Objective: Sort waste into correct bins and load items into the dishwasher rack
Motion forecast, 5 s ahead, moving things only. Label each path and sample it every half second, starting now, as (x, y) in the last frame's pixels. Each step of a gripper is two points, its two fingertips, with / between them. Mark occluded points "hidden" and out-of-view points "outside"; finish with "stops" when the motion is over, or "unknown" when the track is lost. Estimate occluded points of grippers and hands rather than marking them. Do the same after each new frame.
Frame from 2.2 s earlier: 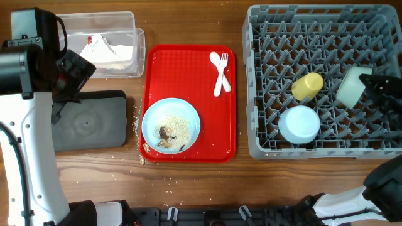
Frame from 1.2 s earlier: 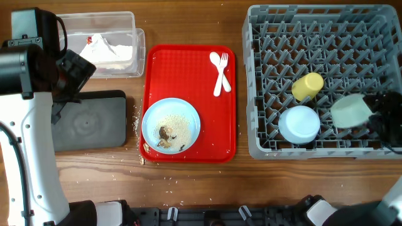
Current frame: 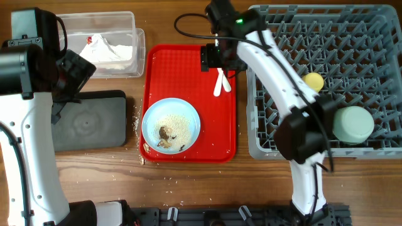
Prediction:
white plastic fork: (221, 74) (221, 74) (221, 74) (220, 75) (221, 74) (256, 52) (292, 35) (292, 43) hidden (292, 43) (292, 43)
robot's right gripper: (205, 67)/(230, 67) (208, 70)/(225, 72) (211, 68)/(225, 70) (213, 71)/(224, 72) (219, 72)/(221, 73) (258, 26)/(260, 27) (305, 10)/(307, 10) (286, 21)/(291, 22) (205, 57)/(224, 51) (212, 78)/(222, 74) (221, 68)/(221, 68)

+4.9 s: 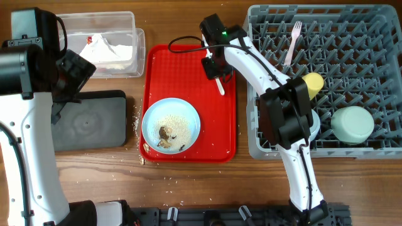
white plastic spoon: (216, 74) (220, 73) (220, 73) (220, 73) (214, 75) (203, 78) (201, 79) (201, 79) (227, 50) (296, 40) (286, 60)
robot's right gripper: (216, 74)/(216, 74) (267, 31)/(270, 31) (207, 57)/(221, 52) (215, 73)/(223, 70) (216, 73)/(216, 73) (195, 68)/(209, 62) (192, 77)/(203, 71) (198, 79)/(201, 78) (228, 40)/(231, 39) (293, 27)/(301, 28) (280, 35)/(293, 36)

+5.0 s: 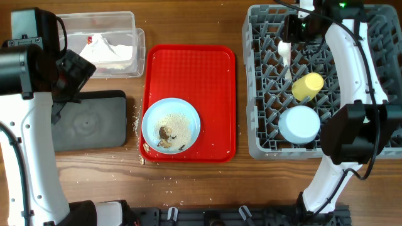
light blue plate: (171, 126) (171, 126) (171, 126) (171, 126) (171, 126) (171, 126) (171, 126) (171, 126) (170, 127) (163, 124) (148, 114)
rice and food scraps: (173, 132) (173, 132) (173, 132) (173, 132) (173, 132) (173, 132) (173, 132) (173, 132) (172, 133) (161, 130) (148, 121)
robot's left gripper: (58, 108)/(84, 75) (58, 108)/(84, 75) (58, 108)/(84, 75) (91, 100)/(115, 67) (174, 99)/(195, 92) (191, 111)/(203, 105) (189, 111)/(199, 107) (187, 116)/(196, 113) (193, 114)/(193, 114) (186, 112)/(187, 112) (176, 107)/(176, 107)
robot's right gripper: (280, 35)/(293, 36) (207, 58)/(230, 52) (233, 40)/(266, 46) (273, 28)/(306, 40) stops

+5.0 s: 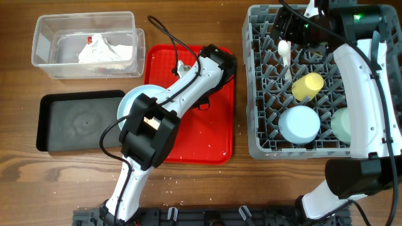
light blue plate: (148, 114) (123, 101) (94, 86) (85, 91) (82, 93) (77, 91) (69, 90) (88, 90) (147, 91) (184, 97) (183, 107)
rice and food scraps: (148, 121) (127, 112) (105, 99) (93, 110) (86, 123) (82, 127) (79, 127) stops
robot's left gripper: (176, 107)/(176, 107) (154, 94)/(154, 94) (115, 67)/(116, 67) (103, 65)/(103, 65) (88, 71)/(88, 71) (73, 70)/(73, 70) (56, 68)/(56, 68) (50, 71)/(50, 71) (138, 68)/(138, 68) (206, 84)/(206, 84) (183, 88)/(201, 82)
robot's right gripper: (273, 28)/(306, 40) (273, 28)/(306, 40) (273, 28)/(306, 40) (273, 28)/(306, 40) (273, 28)/(306, 40) (273, 28)/(306, 40) (273, 28)/(306, 40) (273, 28)/(306, 40) (273, 28)/(306, 40) (273, 28)/(306, 40) (263, 22)/(291, 42)

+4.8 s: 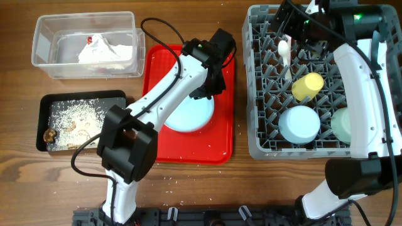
light blue plate: (185, 105) (181, 109) (181, 109) (221, 78) (270, 38) (291, 41) (286, 32) (277, 32) (269, 29) stops
robot's left gripper: (202, 95)/(212, 93) (115, 78)/(142, 55) (89, 84)/(113, 57) stops
robot's right gripper: (273, 21)/(303, 38) (218, 45)/(247, 51) (200, 107)/(214, 106) (215, 102)/(215, 102) (301, 51)/(301, 51) (313, 57)/(313, 57) (307, 48)/(308, 48) (290, 53)/(293, 54) (274, 27)/(311, 43) (269, 108)/(301, 121) (272, 127)/(301, 147)

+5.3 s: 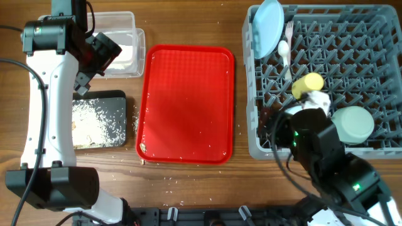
robot's left gripper: (89, 84)/(113, 57) (89, 84)/(113, 57) (89, 84)/(113, 57) (89, 84)/(113, 57) (89, 84)/(113, 57) (89, 84)/(113, 57) (104, 87)/(133, 65) (101, 117)/(133, 104) (109, 115)/(141, 105) (113, 116)/(146, 111) (106, 129)/(139, 127)
robot's right gripper: (261, 106)/(294, 114) (279, 108)/(310, 106) (291, 114)/(321, 115) (291, 115)/(326, 114) stops

